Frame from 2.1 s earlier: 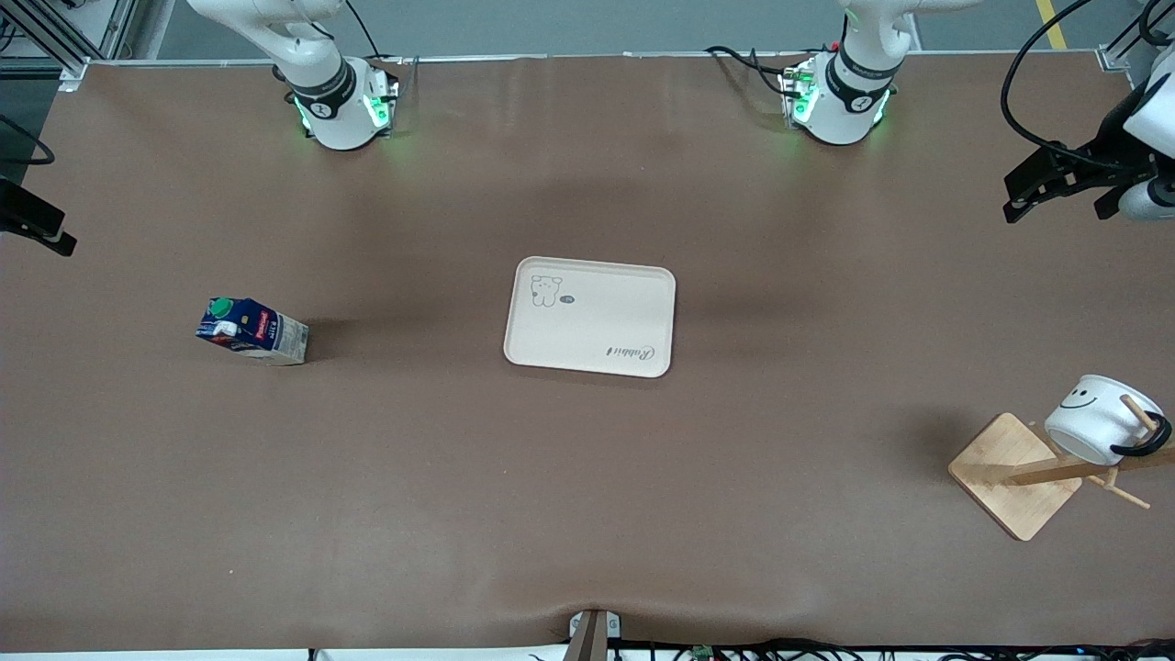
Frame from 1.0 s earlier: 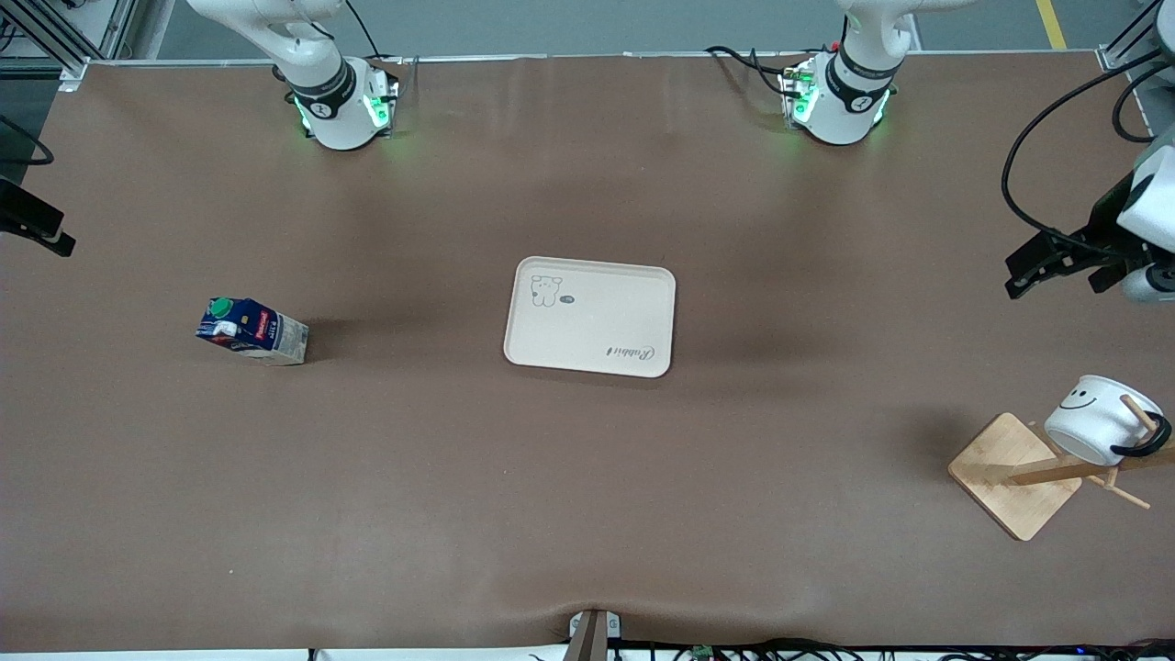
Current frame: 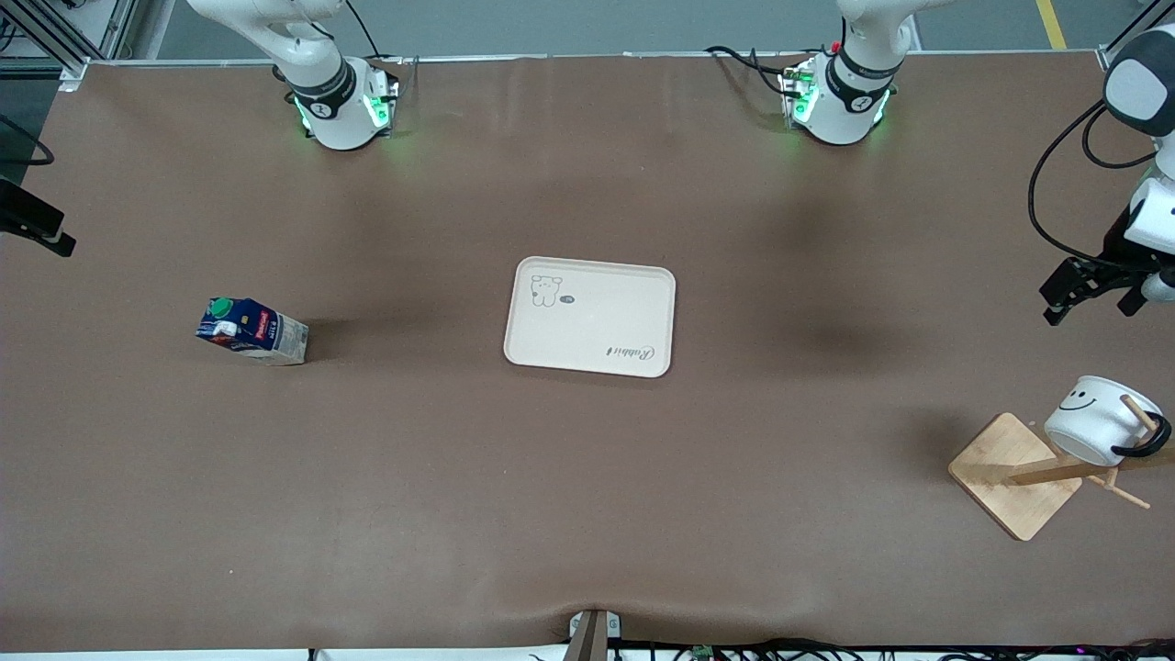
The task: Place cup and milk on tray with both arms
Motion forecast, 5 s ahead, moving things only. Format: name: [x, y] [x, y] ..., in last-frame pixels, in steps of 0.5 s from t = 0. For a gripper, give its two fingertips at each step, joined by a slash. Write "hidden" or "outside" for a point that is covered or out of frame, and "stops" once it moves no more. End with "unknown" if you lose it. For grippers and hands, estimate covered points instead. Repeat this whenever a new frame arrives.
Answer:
white smiley mug: [1105, 420] [1105, 420] [1105, 420] [1105, 422] [1105, 435] [1073, 411] [1040, 387] [958, 362] [837, 344] [731, 329] [683, 303]
robot's left gripper: [1064, 304]/[1136, 292] [1073, 322]/[1137, 320] [1079, 344]/[1140, 350] [1091, 381]/[1140, 388] [1084, 400]/[1090, 402] [1066, 389]/[1072, 391] [1015, 353]/[1021, 355] [950, 332]/[955, 333] [810, 315]/[816, 315] [712, 299]/[717, 300] [652, 271]/[657, 272]
robot's right gripper: outside/[68, 249] outside/[67, 249] outside/[67, 249] outside/[67, 249] outside/[67, 249] outside/[67, 249] outside/[67, 249] outside/[79, 260] outside/[78, 260] [9, 264]/[88, 268] [12, 268]/[91, 273]

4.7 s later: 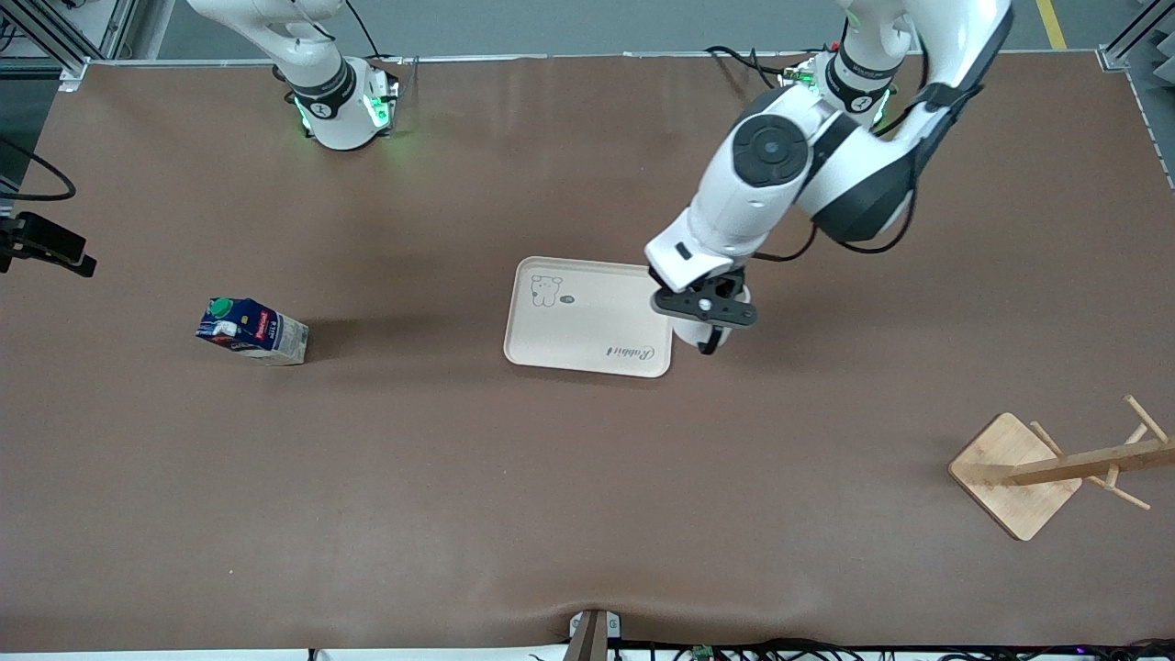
white smiley mug: [698, 321] [672, 290] [650, 292] [651, 295] [652, 297] [652, 297] hidden hidden [652, 297] stops
blue milk carton: [253, 330] [253, 330] [253, 330] [253, 330] [253, 330] [253, 330] [253, 330] [272, 327] [323, 318] [445, 298] [486, 293]
robot's left gripper: [682, 288]/[687, 289] [648, 273]/[653, 273] [634, 272]/[638, 272] [640, 274]/[644, 274] [635, 273]/[639, 273] [620, 281]/[654, 281] [621, 310]/[673, 307] [768, 357]/[832, 345] [921, 325]/[1000, 307] [979, 266]/[1065, 252] [989, 207]/[1071, 198]
robot's right gripper: [10, 265]/[89, 269] [36, 293]/[111, 297] [72, 318]/[141, 322] [146, 331]/[201, 336] [171, 324]/[221, 330] [193, 317]/[242, 322] [210, 313]/[240, 316] [192, 307]/[223, 307] [275, 300]/[305, 299] [422, 271]/[451, 274] [468, 282]/[496, 285]

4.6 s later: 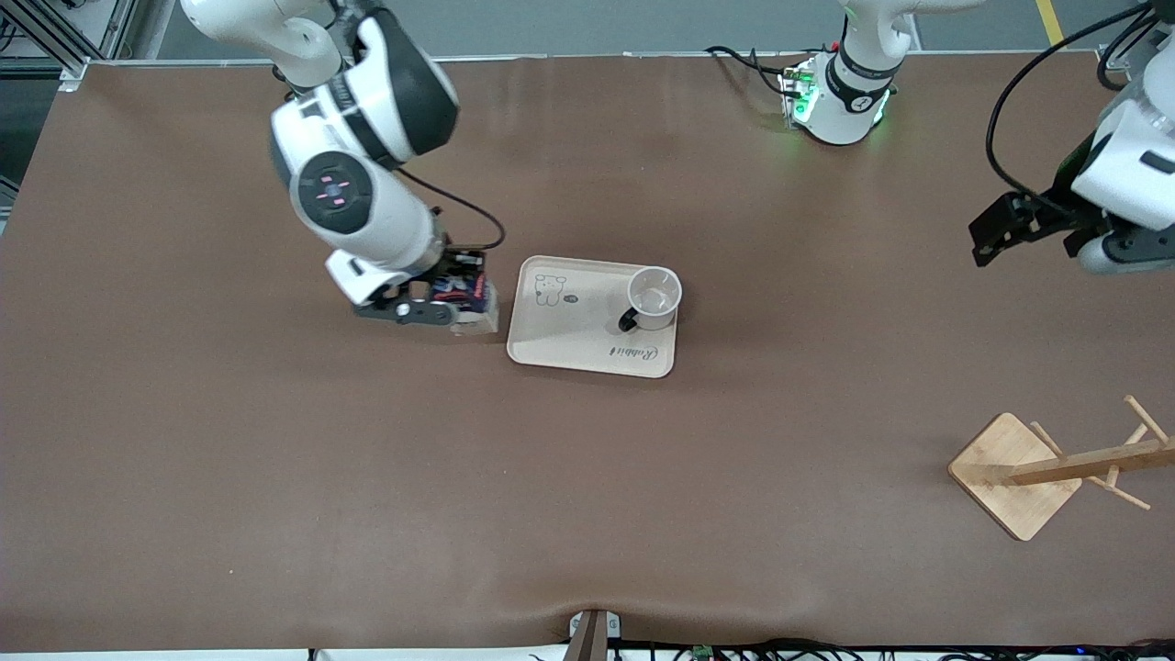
blue milk carton: [463, 296] [490, 293] [517, 290] [540, 288] stops
robot's left gripper: [981, 255]/[1067, 243] [991, 202]/[1073, 193] [996, 194]/[1079, 187] [995, 192]/[1078, 185] [993, 192]/[1077, 185] [992, 190]/[1075, 182] [993, 189]/[1076, 182] [993, 189]/[1076, 182] [994, 189]/[1077, 182] [991, 189]/[1074, 182] [982, 188]/[1066, 182]
robot's right gripper: [439, 271]/[468, 273] [473, 282]/[501, 285] [505, 274]/[532, 277] [523, 268]/[549, 271] [511, 269]/[558, 277] [460, 283]/[515, 304] [363, 281]/[418, 311] [331, 260]/[385, 290] [299, 246]/[350, 277] [209, 239]/[278, 255] [182, 238]/[259, 246]

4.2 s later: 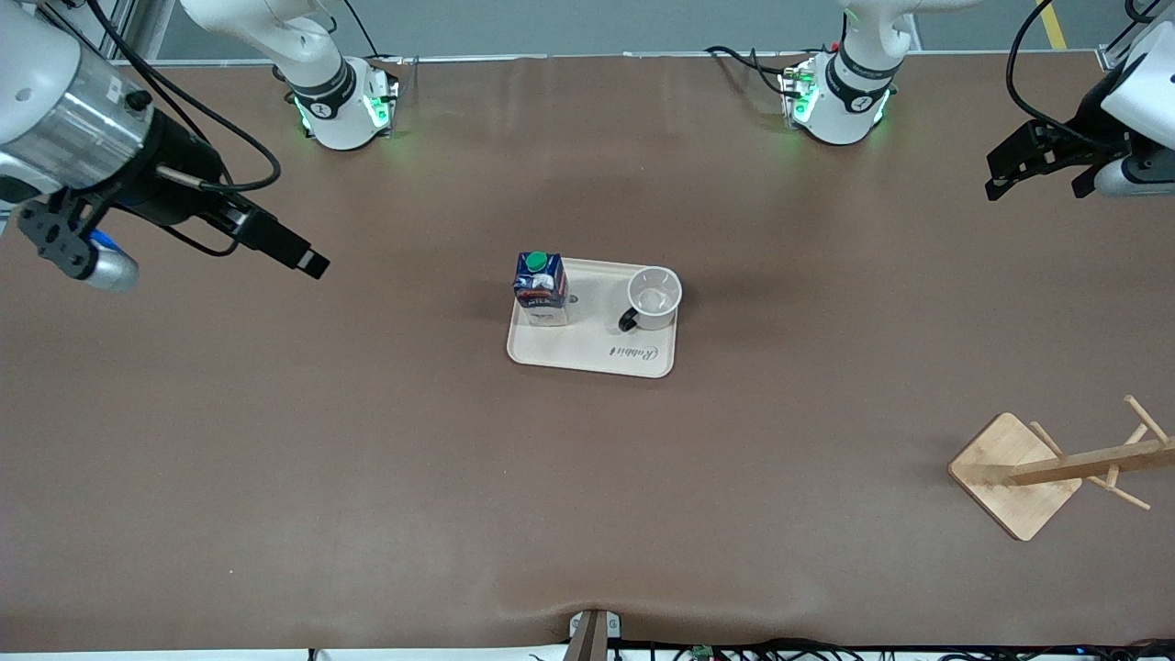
robot's right gripper: [274, 239]/[322, 270] [182, 238]/[259, 246] [182, 238]/[259, 246] [171, 241]/[251, 245] [171, 244]/[251, 247] [168, 245]/[249, 248] [156, 253]/[239, 251] [146, 262]/[231, 255] outside/[73, 278] [14, 292]/[101, 273] [14, 292]/[101, 273]

